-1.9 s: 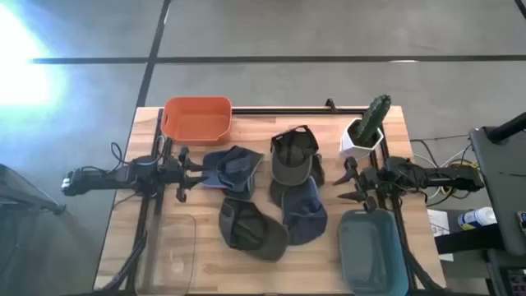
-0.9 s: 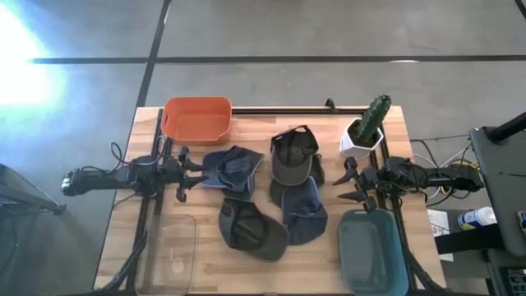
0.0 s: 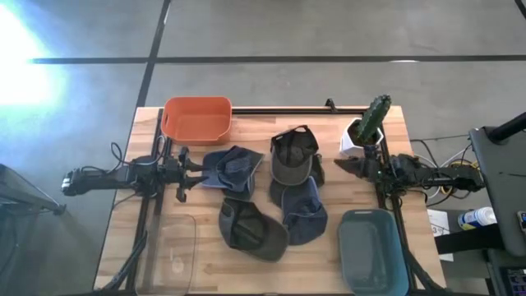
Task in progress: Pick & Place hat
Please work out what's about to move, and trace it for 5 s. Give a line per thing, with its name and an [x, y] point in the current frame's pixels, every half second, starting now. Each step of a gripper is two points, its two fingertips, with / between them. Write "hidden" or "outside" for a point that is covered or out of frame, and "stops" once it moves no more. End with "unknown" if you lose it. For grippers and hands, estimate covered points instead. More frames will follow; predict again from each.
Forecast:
black baseball cap: [293, 155] [293, 155] [293, 155] [295, 150] [298, 143] [305, 166] [323, 204] [366, 252] [380, 253] [363, 246] [362, 245]
robot's right gripper: [337, 162]/[333, 161] [316, 170]/[320, 170] [301, 167]/[308, 169] [301, 169]/[303, 169] [312, 156]/[312, 156] [328, 184]/[328, 184] [346, 215]/[346, 215] [395, 250]/[395, 250] [399, 244]/[399, 244] [371, 246]/[376, 244] [354, 243]/[362, 239]

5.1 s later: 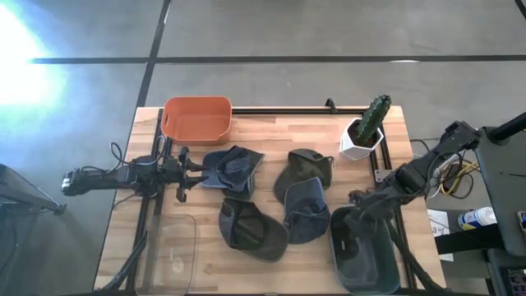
navy baseball cap: [307, 210] [307, 210] [307, 210] [307, 210] [302, 210] [293, 192] [269, 180] [251, 171] [244, 166] [246, 163] [246, 161]
robot's left gripper: [209, 170]/[209, 178] [209, 170]/[209, 178] [209, 170]/[209, 178] [209, 170]/[209, 178] [209, 170]/[209, 178] [209, 170]/[209, 178] [208, 165]/[205, 164] [203, 156]/[200, 156] [217, 157]/[217, 160] [220, 156]/[221, 159] [223, 155]/[224, 158]
robot's right gripper: [352, 240]/[360, 236] [384, 241]/[394, 235] [333, 203]/[342, 198] [319, 200]/[327, 194] [307, 198]/[310, 196] [303, 180]/[303, 180] [282, 164]/[282, 164] [264, 157]/[264, 157] [256, 150]/[256, 150] [263, 141]/[263, 141] [261, 139]/[261, 139]

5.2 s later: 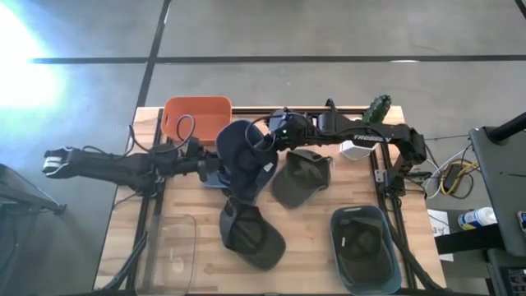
navy baseball cap: [247, 160] [246, 161] [217, 185] [188, 209] [167, 230] [177, 241] [188, 253] [195, 252] [194, 248] stops
clear plastic bin: [167, 255] [167, 255] [167, 255] [167, 255] [167, 255] [170, 255] [173, 255] [179, 253] stops
robot's left gripper: [226, 154]/[227, 157] [227, 151]/[228, 151] [224, 151]/[224, 151] [193, 181]/[193, 182] [175, 215]/[175, 215] [191, 241]/[191, 242] [199, 237]/[198, 238] [203, 229]/[203, 230] [194, 229]/[193, 233] [184, 221]/[183, 228] [202, 179]/[203, 187]
robot's right gripper: [259, 143]/[259, 143] [258, 147]/[258, 146] [260, 150]/[266, 144] [268, 144]/[274, 135] [268, 144]/[274, 136] [269, 148]/[276, 140] [269, 148]/[276, 141] [269, 148]/[277, 142] [270, 151]/[278, 145] [271, 152]/[278, 145] [275, 160]/[283, 153]

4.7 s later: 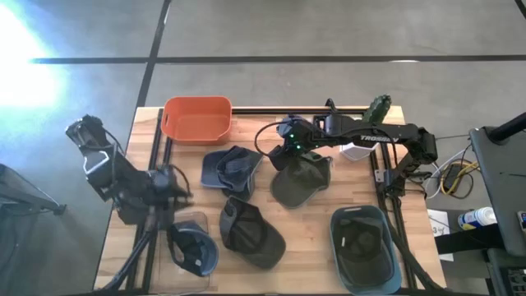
crumpled blue baseball cap: [229, 169] [229, 169] [229, 169] [231, 168] [231, 167] [230, 163] [227, 151] [210, 172] [181, 225] [186, 236] [196, 231]
robot's left gripper: [192, 196]/[193, 202] [210, 172]/[212, 179] [223, 185]/[224, 192] [224, 186]/[225, 193] [222, 182]/[223, 188] [220, 172]/[221, 177] [225, 170]/[225, 170] [204, 176]/[204, 176] [175, 236]/[176, 236] [191, 237]/[191, 237] [198, 237]/[198, 238]
robot's right gripper: [273, 156]/[281, 149] [272, 159]/[280, 153] [272, 167]/[278, 160] [269, 166]/[275, 158] [270, 167]/[275, 158] [270, 167]/[275, 158] [269, 167]/[275, 158] [268, 166]/[274, 158] [266, 165]/[271, 156] [262, 160]/[267, 151] [264, 161]/[269, 152]

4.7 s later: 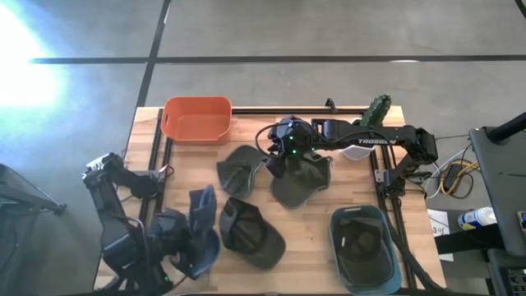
crumpled blue baseball cap: [197, 227] [194, 233] [191, 240] [191, 247] [189, 250] stops
charcoal baseball cap: [251, 234] [251, 234] [251, 234] [251, 234] [251, 234] [251, 234] [251, 234] [251, 234] [251, 234] [259, 230] [288, 224]
robot's left gripper: [200, 231]/[200, 232] [188, 249]/[188, 249] [179, 256]/[179, 257] [193, 268]/[193, 269] [184, 271]/[188, 278] [187, 259]/[189, 268] [194, 226]/[196, 235] [199, 227]/[202, 235] [198, 229]/[201, 238] [198, 230]/[201, 240] [198, 225]/[200, 236]
robot's right gripper: [263, 160]/[267, 151] [265, 161]/[269, 152] [265, 161]/[270, 152] [265, 161]/[271, 153] [267, 161]/[273, 153] [271, 186]/[275, 179] [284, 223]/[286, 214] [274, 235]/[276, 225] [269, 244]/[273, 236] [275, 238]/[275, 238] [318, 206]/[318, 206]

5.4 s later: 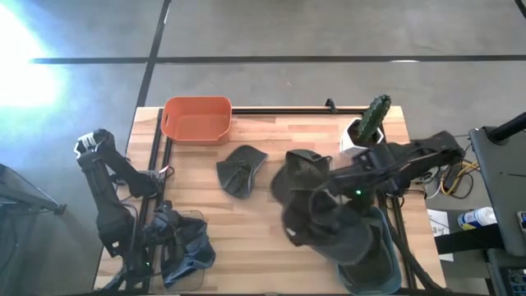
charcoal baseball cap: [326, 226] [377, 246] [353, 253] [344, 254] [342, 254] stops
grey-green baseball cap: [241, 171] [241, 171] [241, 171] [241, 171] [241, 171] [241, 171] [241, 171] [241, 171] [241, 171] [244, 160] [215, 118]
teal plastic bin: [365, 250] [365, 250] [355, 255] [348, 257] stops
robot's left gripper: [199, 222]/[202, 233] [199, 219]/[203, 229] [199, 212]/[204, 222] [202, 202]/[208, 211] [210, 184]/[215, 194] [235, 176]/[238, 186] [256, 156]/[261, 163] [257, 156]/[262, 163] [256, 163]/[261, 170] [260, 155]/[260, 155] [224, 92]/[224, 92]
robot's right gripper: [356, 221]/[357, 221] [407, 237]/[407, 237] [371, 254]/[371, 254] [362, 256]/[366, 254] [351, 256]/[359, 249] [340, 235]/[349, 227] [336, 213]/[344, 205] [337, 177]/[345, 170] [339, 173]/[347, 166] [338, 172]/[346, 165] [335, 167]/[344, 160]

